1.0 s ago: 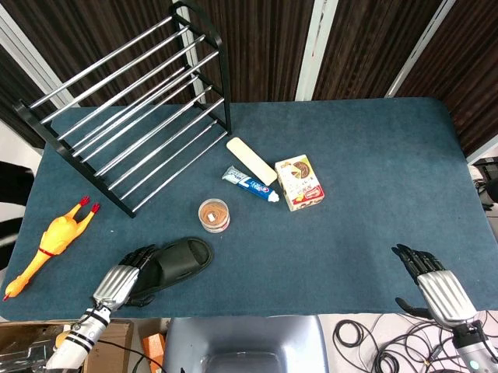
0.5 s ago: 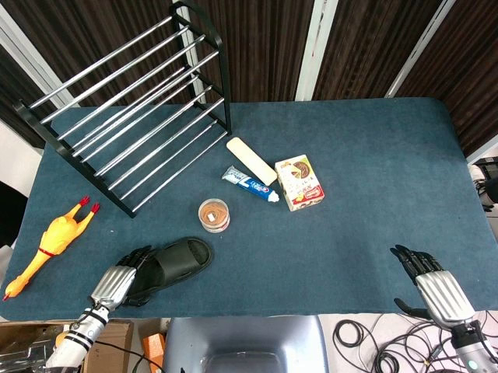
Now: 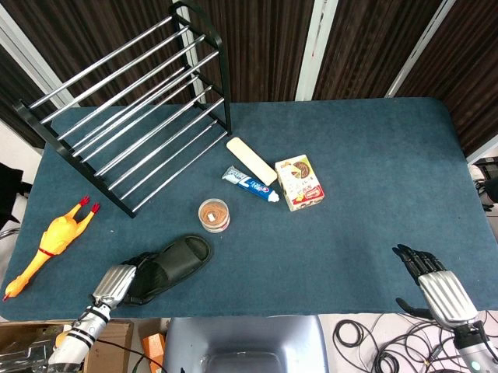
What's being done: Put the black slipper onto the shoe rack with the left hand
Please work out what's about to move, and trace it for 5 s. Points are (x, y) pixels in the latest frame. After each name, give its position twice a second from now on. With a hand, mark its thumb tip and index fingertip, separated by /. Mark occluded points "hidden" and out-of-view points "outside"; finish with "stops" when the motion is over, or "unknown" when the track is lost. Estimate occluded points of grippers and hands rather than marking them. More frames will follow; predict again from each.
black slipper: (166, 268) (185, 255) (186, 242) (196, 225) (189, 195) (188, 178) (174, 167) (157, 160) (153, 159) (157, 161) (159, 163)
small clear jar with brown contents: (214, 215) (215, 211) (214, 206) stops
left robot hand: (151, 297)/(158, 256) (167, 283)/(168, 257) (168, 268)/(168, 242) (179, 250)/(171, 230) (177, 221)/(166, 203) (180, 201)/(165, 189) (170, 190)/(155, 179) (156, 183)/(142, 169) (153, 183)/(137, 168) (158, 183)/(142, 166) (159, 183)/(143, 164)
right robot hand: (398, 299)/(393, 249) (396, 300)/(391, 249) (397, 301)/(392, 249) (397, 301)/(392, 249) (397, 301)/(392, 249) (398, 301)/(393, 249) (402, 301)/(397, 249) (403, 301)/(399, 249) stops

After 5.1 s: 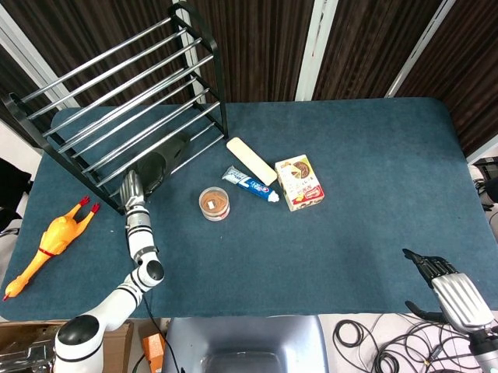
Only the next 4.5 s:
black slipper: (160, 163) (160, 163) (158, 166) (155, 165) (153, 165) (152, 163) (149, 159) (137, 160) stops
left robot hand: (160, 183)/(143, 163) (172, 179)/(149, 161) (161, 189)/(145, 161) (147, 192)/(134, 165) (144, 192)/(130, 166) (150, 193)/(137, 167) (158, 194)/(147, 167) (169, 190)/(162, 167) (168, 190)/(162, 169) (111, 251)/(107, 210)

